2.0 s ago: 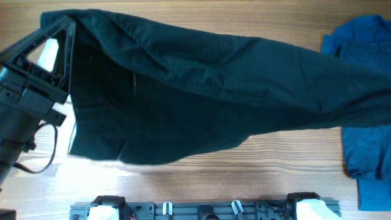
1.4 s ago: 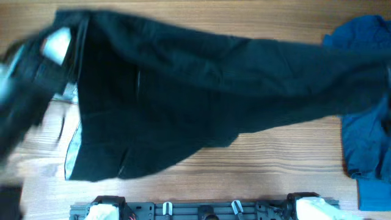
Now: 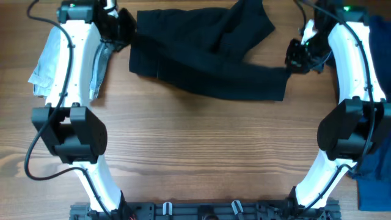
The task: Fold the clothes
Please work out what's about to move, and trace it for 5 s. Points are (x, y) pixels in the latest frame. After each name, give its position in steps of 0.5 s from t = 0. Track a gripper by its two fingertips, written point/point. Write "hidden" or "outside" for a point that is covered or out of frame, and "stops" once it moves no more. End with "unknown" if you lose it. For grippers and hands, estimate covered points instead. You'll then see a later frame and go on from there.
black shorts: (205, 54) (204, 60) (204, 67) (205, 73) (203, 76) (204, 78) stops
robot's left gripper: (138, 38)/(138, 38) (148, 77)/(148, 77) (140, 94)/(140, 94) (136, 105)/(136, 105) (128, 118)/(142, 114) (120, 93)/(145, 85) (149, 49)/(149, 49) (156, 64)/(156, 64) (151, 78)/(151, 78) (150, 55)/(150, 54) (127, 41)/(158, 31)
robot's right gripper: (287, 72)/(287, 72) (284, 85)/(284, 86) (278, 117)/(279, 117) (276, 132)/(276, 132) (275, 135)/(278, 136) (276, 103)/(294, 110) (277, 68)/(277, 68) (269, 83)/(269, 83) (274, 95)/(274, 95) (281, 66)/(284, 66) (273, 7)/(300, 6)

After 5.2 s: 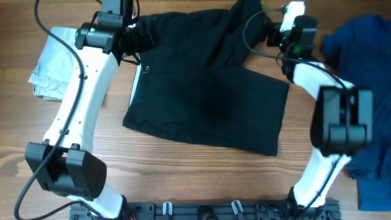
robot's left gripper: (127, 44)/(158, 34) (127, 46)/(158, 36) (127, 49)/(157, 39) (129, 52)/(158, 43) stops
robot's right gripper: (261, 23)/(288, 22) (266, 33)/(271, 33) (283, 28)/(289, 28) (264, 17)/(285, 13) (263, 23)/(275, 21) (267, 30)/(267, 30) (262, 28)/(280, 21) (258, 24)/(277, 16) (259, 25)/(271, 19) (264, 24)/(264, 24) (287, 51)/(287, 51)

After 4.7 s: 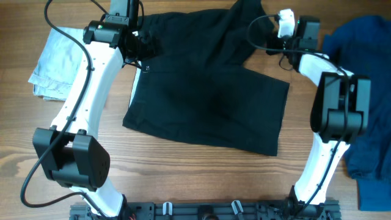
black shorts: (205, 81) (207, 80) (207, 80) (207, 80) (208, 80) (211, 84) stops
robot's left gripper: (127, 56)/(157, 47) (128, 52)/(157, 43) (132, 52)/(160, 42) (132, 50)/(160, 40) (133, 49)/(160, 40) (131, 49)/(159, 39) (133, 42)/(161, 33) (136, 50)/(162, 41) stops
robot's right gripper: (267, 38)/(267, 37) (291, 62)/(291, 62) (288, 40)/(289, 40) (257, 20)/(257, 20) (264, 50)/(264, 50) (276, 64)/(276, 64) (278, 40)/(298, 42) (286, 34)/(299, 36) (275, 35)/(285, 37) (268, 32)/(276, 33) (270, 32)/(272, 32)

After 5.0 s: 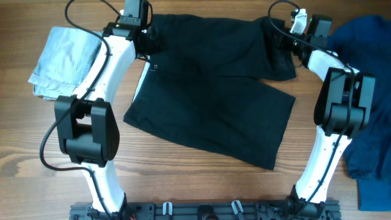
robot's right gripper: (270, 32)/(272, 32) (276, 31)/(277, 31) (291, 20)/(292, 21) (286, 31)/(306, 36) (277, 47)/(290, 49) (267, 47)/(279, 46) (263, 44)/(276, 43) (266, 51)/(279, 51) (267, 59)/(281, 58) (264, 63)/(277, 60) (267, 56)/(283, 53)

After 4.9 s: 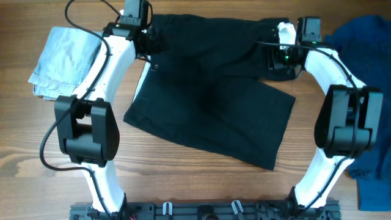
robot's right gripper: (265, 58)/(282, 55) (266, 56)/(281, 54) (268, 60)/(274, 59) (271, 59)/(271, 59) (286, 48)/(286, 48) (296, 71)/(296, 71) (297, 44)/(299, 44) (277, 86)/(278, 86) (279, 74)/(279, 74) (279, 71)/(279, 71) (280, 76)/(281, 76)

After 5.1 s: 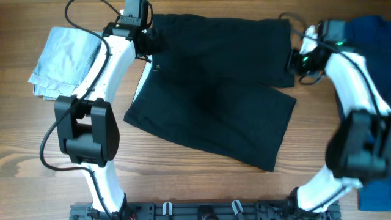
black shorts: (214, 86) (214, 86) (214, 86) (214, 86) (214, 86) (214, 86) (214, 86) (211, 84) (207, 82) stops
robot's left gripper: (136, 50)/(162, 41) (136, 47)/(163, 38) (133, 55)/(160, 48) (153, 56)/(155, 56) (161, 36)/(161, 36) (164, 22)/(164, 22) (165, 32)/(165, 32) (159, 33)/(159, 33) (149, 33)/(149, 33) (127, 23)/(136, 19) (100, 74)/(123, 64)
robot's right gripper: (286, 65)/(287, 65) (306, 80)/(308, 81) (294, 83)/(325, 98) stops

